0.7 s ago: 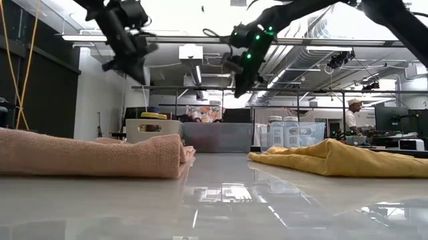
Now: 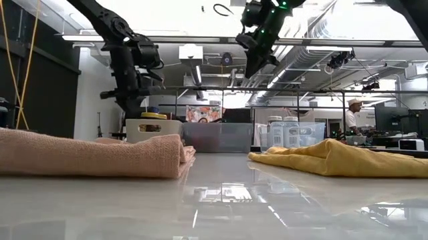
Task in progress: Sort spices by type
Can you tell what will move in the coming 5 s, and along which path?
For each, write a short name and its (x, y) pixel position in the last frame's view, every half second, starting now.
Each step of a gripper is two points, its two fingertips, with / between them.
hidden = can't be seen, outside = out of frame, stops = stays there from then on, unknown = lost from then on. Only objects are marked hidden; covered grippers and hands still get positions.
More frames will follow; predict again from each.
robot's left gripper: (135, 123)/(135, 123) (138, 120)/(138, 120) (157, 66)/(157, 66) (163, 13)/(163, 13) (134, 12)/(134, 12) (104, 18)/(104, 18) (104, 22)/(104, 22) (104, 22)/(104, 22) (104, 22)/(104, 22) (104, 22)/(104, 22) (97, 17)/(97, 17)
robot's right gripper: (247, 78)/(247, 78) (248, 77)/(248, 77) (247, 67)/(247, 67) outside outside outside (298, 29)/(298, 29) (332, 37)/(332, 37) (342, 119)/(342, 119) (346, 56)/(346, 56) (346, 58)/(345, 58)

